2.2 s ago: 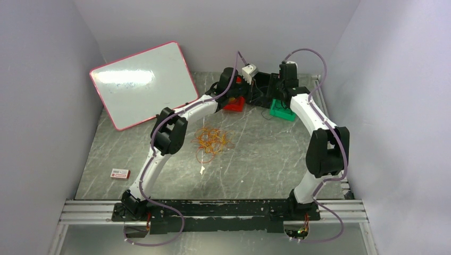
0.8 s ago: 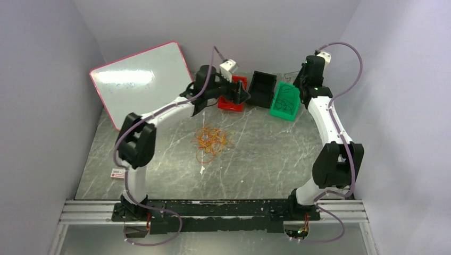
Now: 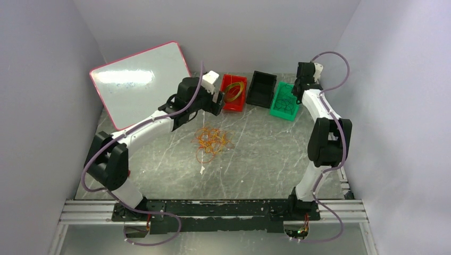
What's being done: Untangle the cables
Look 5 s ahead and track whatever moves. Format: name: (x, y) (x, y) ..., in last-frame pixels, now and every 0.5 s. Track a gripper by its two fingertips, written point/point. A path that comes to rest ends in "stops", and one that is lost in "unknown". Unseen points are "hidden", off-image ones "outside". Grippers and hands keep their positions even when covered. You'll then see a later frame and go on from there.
orange cable: (211, 141) (211, 141) (211, 141) (211, 141) (211, 141) (211, 141) (211, 141) (211, 141) (211, 141) (210, 139) (207, 131)
robot's left gripper: (209, 94)/(225, 104) (207, 94)/(223, 103) (207, 94)/(222, 103) (201, 91)/(219, 100) (191, 106)/(208, 112) (184, 131)/(201, 133) (187, 132)/(204, 134) (187, 133)/(204, 135) (187, 133)/(204, 135) (186, 131)/(203, 133) (179, 117)/(197, 122)
robot's right gripper: (300, 93)/(300, 93) (293, 101)/(294, 101) (290, 96)/(297, 99) (295, 80)/(304, 83) (253, 99)/(261, 100) (227, 134)/(235, 132) (222, 144)/(229, 141) (223, 143)/(230, 140) (218, 148)/(225, 144) (221, 144)/(221, 144) (207, 108)/(207, 108)

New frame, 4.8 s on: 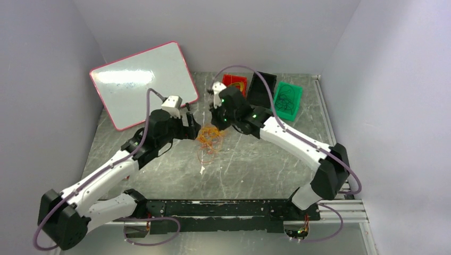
orange cable: (210, 135) (202, 121) (206, 124) (209, 117) (219, 104) (216, 98) (208, 94) (207, 92) (207, 92) (208, 100) (213, 108)
orange cable: (208, 144) (205, 133) (210, 138) (204, 149) (223, 154) (226, 156) (212, 156) stops
orange cable: (211, 141) (204, 132) (208, 136) (202, 147) (221, 152) (227, 154) (217, 155) stops
yellow cable: (210, 137) (202, 125) (206, 129) (202, 143) (223, 147) (229, 150) (220, 153) stops
robot's left gripper: (182, 123)/(200, 126) (173, 111)/(192, 119) (188, 115)/(201, 126) (201, 122)/(202, 122) (193, 119)/(208, 132) (210, 123)/(218, 138) (214, 129)/(220, 142) (218, 134)/(221, 140) (213, 122)/(214, 122) (198, 98)/(198, 99) (206, 116)/(206, 116)
robot's right gripper: (212, 122)/(212, 122) (204, 99)/(204, 99) (202, 106)/(202, 106) (209, 99)/(209, 99) (226, 72)/(226, 72) (215, 70)/(215, 70) (203, 66)/(203, 66) (204, 65)/(204, 65) (216, 83)/(216, 83) (222, 104)/(222, 104) (222, 104)/(222, 104)

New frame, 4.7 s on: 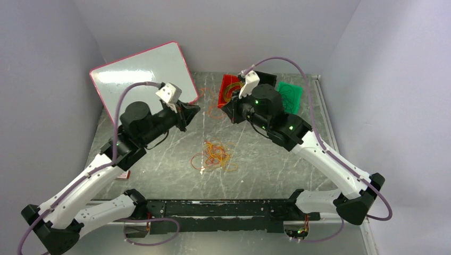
orange cable: (211, 104) (216, 112) (217, 122) (216, 130) (212, 130) (210, 128) (209, 128) (209, 127) (209, 126) (219, 111) (247, 91)
robot's left gripper: (200, 107)/(200, 107) (210, 120)/(210, 120) (209, 129)/(210, 130) (206, 135)/(206, 135) (206, 136)/(206, 136) (205, 141)/(205, 141) (206, 141)/(206, 142) (206, 141)/(206, 142) (206, 141)/(206, 142) (199, 124)/(204, 149) (193, 123)/(207, 139)
robot's right gripper: (223, 107)/(223, 107) (223, 105)/(223, 105) (223, 116)/(223, 116) (221, 132)/(221, 132) (214, 134)/(214, 132) (209, 131)/(210, 124) (207, 133)/(208, 124) (204, 134)/(205, 126) (201, 128)/(202, 126) (211, 113)/(211, 113) (249, 83)/(249, 83)

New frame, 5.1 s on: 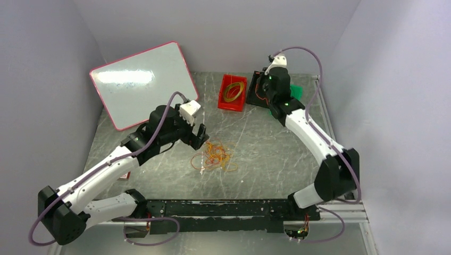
orange cable: (211, 158) (211, 158) (211, 158) (211, 158) (211, 158) (211, 158) (211, 158) (211, 158) (211, 158) (217, 139) (218, 122)
orange cable: (215, 158) (215, 158) (215, 158) (215, 158) (215, 158) (215, 158) (215, 158) (215, 158) (215, 158) (219, 148) (217, 136)
yellow cable: (218, 155) (218, 155) (218, 155) (218, 155) (218, 155) (218, 155) (218, 155) (218, 155) (218, 155) (218, 147) (217, 135)
robot's left gripper: (193, 122)/(208, 136) (190, 121)/(207, 133) (191, 121)/(207, 134) (191, 122)/(207, 134) (191, 122)/(208, 134) (191, 122)/(207, 134) (187, 123)/(204, 132) (185, 124)/(203, 132) (185, 125)/(203, 132) (182, 122)/(200, 130) (187, 117)/(203, 130)
robot's right gripper: (259, 80)/(259, 80) (262, 74)/(262, 74) (260, 64)/(260, 64) (261, 81)/(261, 81) (259, 86)/(264, 88) (265, 71)/(272, 73) (234, 108)/(241, 107) (218, 141)/(224, 137) (215, 140)/(216, 139) (216, 119)/(216, 119) (217, 105)/(217, 105)

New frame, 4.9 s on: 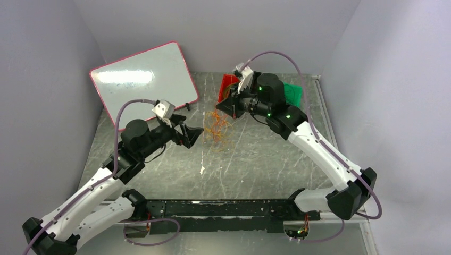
orange cable: (218, 122) (216, 127) (212, 126) (210, 120) (210, 110) (221, 93) (234, 80) (262, 84) (266, 83) (264, 85) (262, 85)
orange cable: (217, 135) (215, 145) (215, 142) (216, 149) (218, 159) (214, 167) (209, 170) (207, 168) stops
yellow cable: (217, 134) (215, 141) (214, 138) (216, 145) (216, 155) (211, 161) (207, 164) stops
robot's left gripper: (186, 116)/(202, 128) (194, 113)/(207, 134) (209, 114)/(218, 131) (218, 123)/(222, 130) (215, 148)/(217, 152) (215, 153)/(215, 153) (209, 143)/(210, 144) (204, 140)/(209, 146) (206, 139)/(208, 140) stops
robot's right gripper: (217, 106)/(217, 106) (215, 108)/(215, 108) (210, 111)/(210, 111) (207, 92)/(207, 92) (213, 70)/(213, 70) (226, 46)/(226, 46) (236, 49)/(236, 49) (265, 57)/(265, 57) (266, 63)/(266, 63) (267, 67)/(267, 67) (268, 70)/(268, 70)

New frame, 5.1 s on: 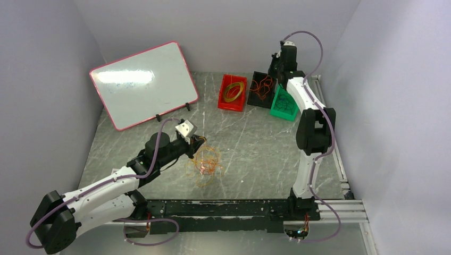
orange cable: (207, 166) (207, 166) (207, 166) (207, 166) (207, 166) (207, 166) (207, 166) (207, 166) (206, 164) (200, 156) (197, 153)
yellow cable: (206, 163) (206, 163) (206, 163) (206, 163) (206, 163) (206, 162) (205, 162) (205, 161) (204, 156) (203, 145) (202, 141)
robot's left gripper: (205, 138)/(206, 138) (205, 138)/(206, 138) (205, 138)/(206, 138) (205, 138)/(206, 138) (205, 138)/(205, 138) (204, 138)/(205, 138) (204, 139)/(204, 139) (204, 139)/(204, 139) (205, 132)/(206, 132) (204, 116)/(205, 116) (201, 115)/(201, 115)
robot's right gripper: (270, 70)/(270, 70) (278, 58)/(278, 58) (272, 63)/(272, 63) (264, 68)/(264, 68) (258, 73)/(258, 73) (260, 74)/(260, 74) (262, 86)/(262, 86) (261, 81)/(267, 82) (266, 75)/(275, 76) (231, 131)/(238, 130) (218, 147)/(223, 148)

